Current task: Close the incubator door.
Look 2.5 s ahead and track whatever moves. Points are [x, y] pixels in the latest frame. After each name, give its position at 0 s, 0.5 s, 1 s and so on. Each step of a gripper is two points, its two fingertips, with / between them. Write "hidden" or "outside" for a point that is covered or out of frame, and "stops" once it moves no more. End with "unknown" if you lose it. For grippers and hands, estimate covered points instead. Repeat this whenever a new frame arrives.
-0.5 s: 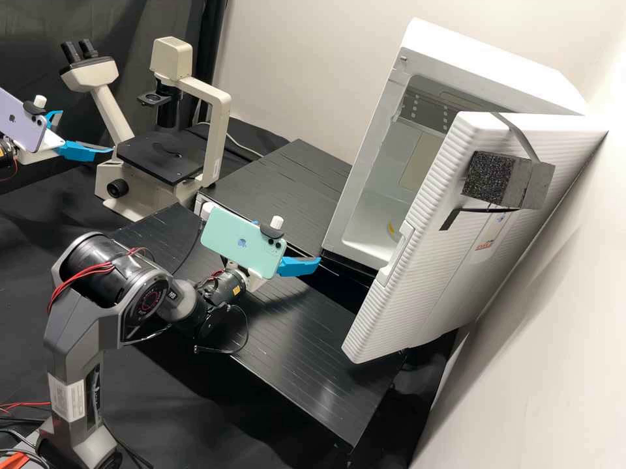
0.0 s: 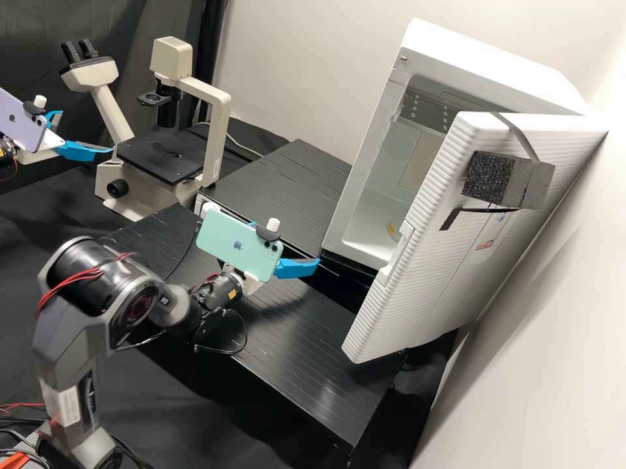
white incubator door: [471, 229] [471, 229] [471, 229] [470, 228] [464, 220] [449, 200]
right gripper: [251, 221]/[320, 260] [265, 215]/[335, 270] [305, 241]/[367, 316] [337, 261]/[393, 338] [330, 243]/[387, 315] [291, 197]/[359, 253]

